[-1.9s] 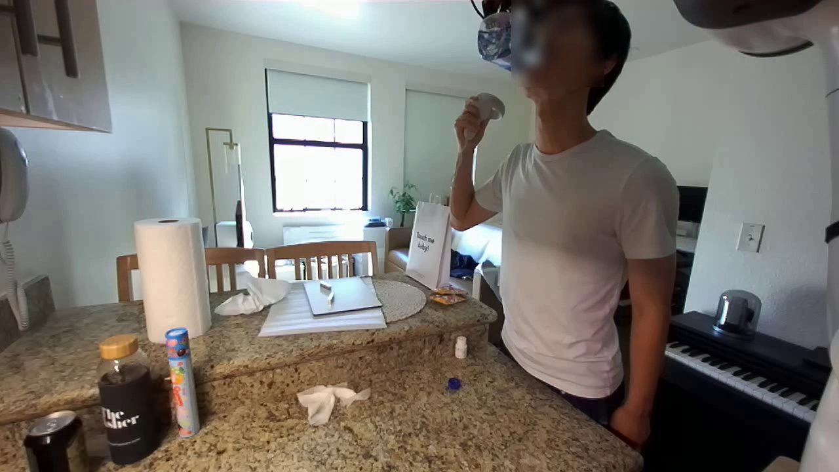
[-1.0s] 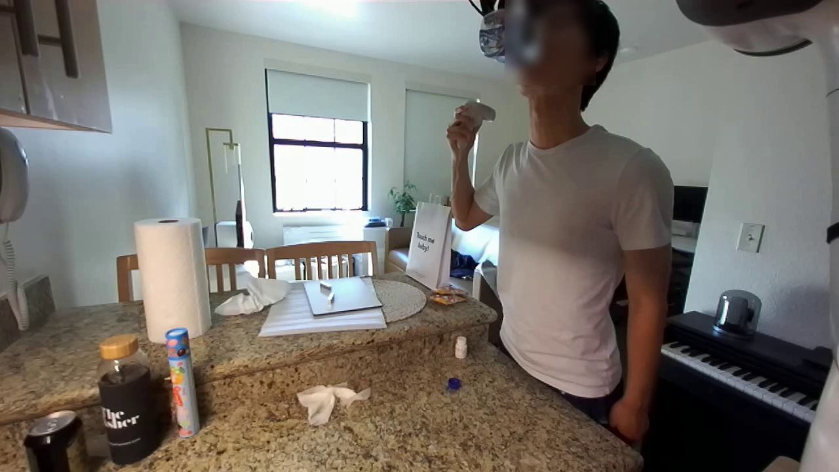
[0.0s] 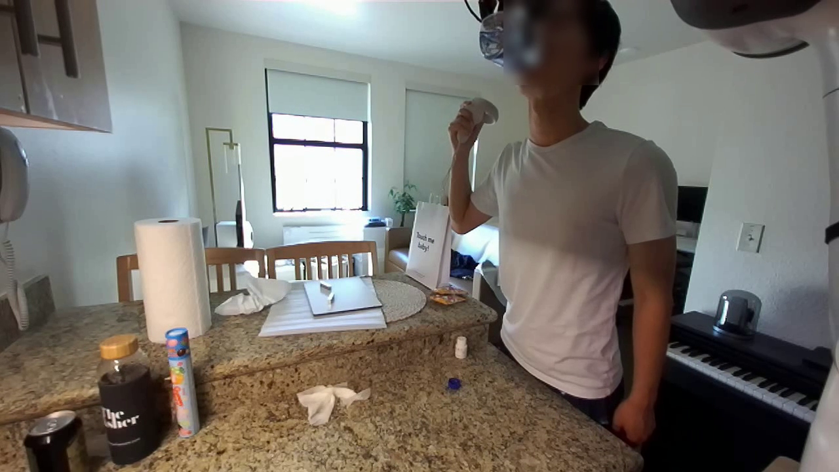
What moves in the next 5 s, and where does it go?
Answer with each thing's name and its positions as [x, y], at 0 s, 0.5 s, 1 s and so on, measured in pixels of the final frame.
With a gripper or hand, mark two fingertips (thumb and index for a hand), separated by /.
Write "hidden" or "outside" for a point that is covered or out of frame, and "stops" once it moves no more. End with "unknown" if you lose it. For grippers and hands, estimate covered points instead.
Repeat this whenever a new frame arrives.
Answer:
clear plastic water bottle: [501, 39] [502, 38] [498, 41] [494, 44] [504, 47] [528, 76] [560, 119] [573, 141] hidden hidden hidden
white VR controller: [475, 117] [475, 112] [479, 114] [485, 117] [499, 149] [528, 206] [545, 241] [560, 209] [562, 207] [559, 223] [575, 230]
hand on the left: [469, 115]/[460, 110] [468, 110]/[459, 104] [473, 116]/[463, 111] [479, 121]/[467, 118] [498, 151]/[484, 153] [529, 203]/[515, 208] [548, 236]/[536, 241] [565, 209]/[551, 211] [566, 210]/[552, 211] [563, 225]/[549, 227] [578, 235]/[563, 236]
hand on the right: [613, 426]/[624, 442] [615, 425]/[625, 441] [613, 424]/[623, 439] [611, 423]/[620, 437] [624, 424]/[632, 438] [656, 423]/[663, 436] [640, 398]/[644, 410] [598, 370]/[599, 382] [593, 373]/[593, 385] [596, 381]/[596, 394] [598, 379]/[598, 392]
gripper: [508, 55]/[530, 49] [510, 57]/[532, 50] [508, 57]/[529, 51] [492, 46]/[510, 46] [507, 40]/[523, 43] [530, 58]/[544, 62] [556, 105]/[570, 109] [574, 132]/[588, 135] [571, 130]/[584, 133] [537, 136]/[550, 138] [527, 147]/[540, 151]

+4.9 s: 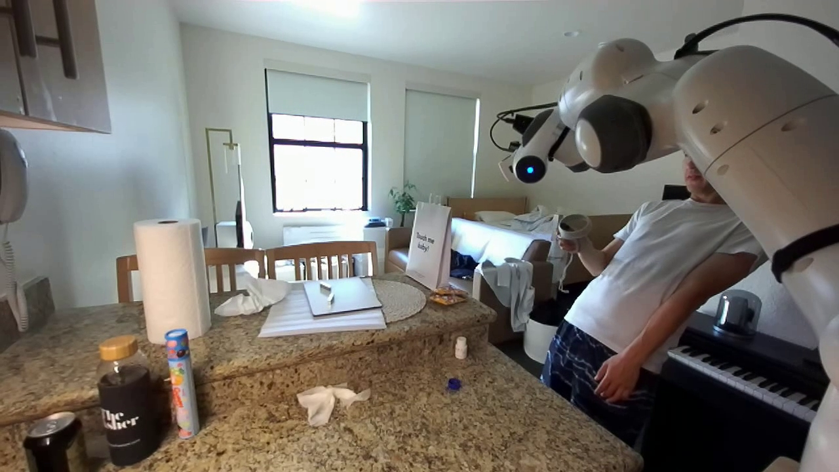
white VR controller: [572, 231] [595, 225] [569, 214] hidden hidden hidden hidden hidden [563, 267] [551, 272] [545, 284]
hand on the left: [575, 236]/[560, 237] [594, 231]/[578, 229] [574, 222]/[560, 222] [579, 236]/[566, 236] [579, 243]/[568, 245] outside outside outside [564, 270]/[547, 272] [554, 275]/[540, 278] [549, 288]/[535, 291]
hand on the right: [596, 379]/[596, 392] [611, 384]/[610, 397] [690, 413]/[695, 427] [701, 411]/[706, 422] [693, 403]/[698, 414] [698, 404]/[703, 416] [701, 403]/[706, 415] [705, 402]/[710, 414] [712, 399]/[717, 412] [725, 394]/[731, 408] [746, 387]/[753, 401]
gripper: [525, 144]/[538, 147] [538, 168]/[550, 174] [537, 177]/[550, 184] [532, 203]/[547, 208] [515, 226]/[531, 232] [500, 247]/[519, 254] [491, 273]/[510, 284] [493, 280]/[511, 292] [471, 325]/[488, 341] [469, 340]/[481, 357] [468, 350]/[476, 364]

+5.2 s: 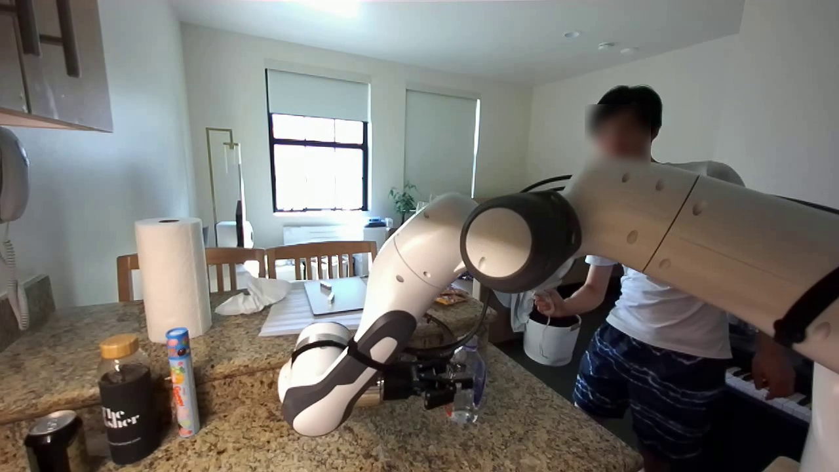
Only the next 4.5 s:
clear plastic water bottle: [467, 383] [457, 414] [454, 420] [451, 424] stops
white VR controller: [545, 291] hidden hidden hidden hidden [524, 169] [556, 121] hidden hidden [598, 203]
hand on the left: [549, 296]/[535, 299] outside outside outside outside [523, 171]/[511, 169] [551, 123]/[540, 117] outside [574, 184]/[564, 185] [591, 205]/[578, 205]
hand on the right: [756, 383]/[766, 397] [753, 383]/[763, 398] [747, 384]/[757, 399] [741, 385]/[751, 400] [732, 386]/[740, 400] [706, 394]/[711, 406] [698, 402]/[705, 413] [704, 404]/[711, 417] stops
gripper: [466, 364]/[472, 379] [461, 397]/[463, 414] [455, 406]/[455, 425] [457, 400]/[454, 433] [445, 376]/[441, 406] [415, 328]/[412, 351] [380, 249]/[370, 266] [363, 189]/[346, 196] [360, 167]/[340, 168] [365, 185]/[339, 188]

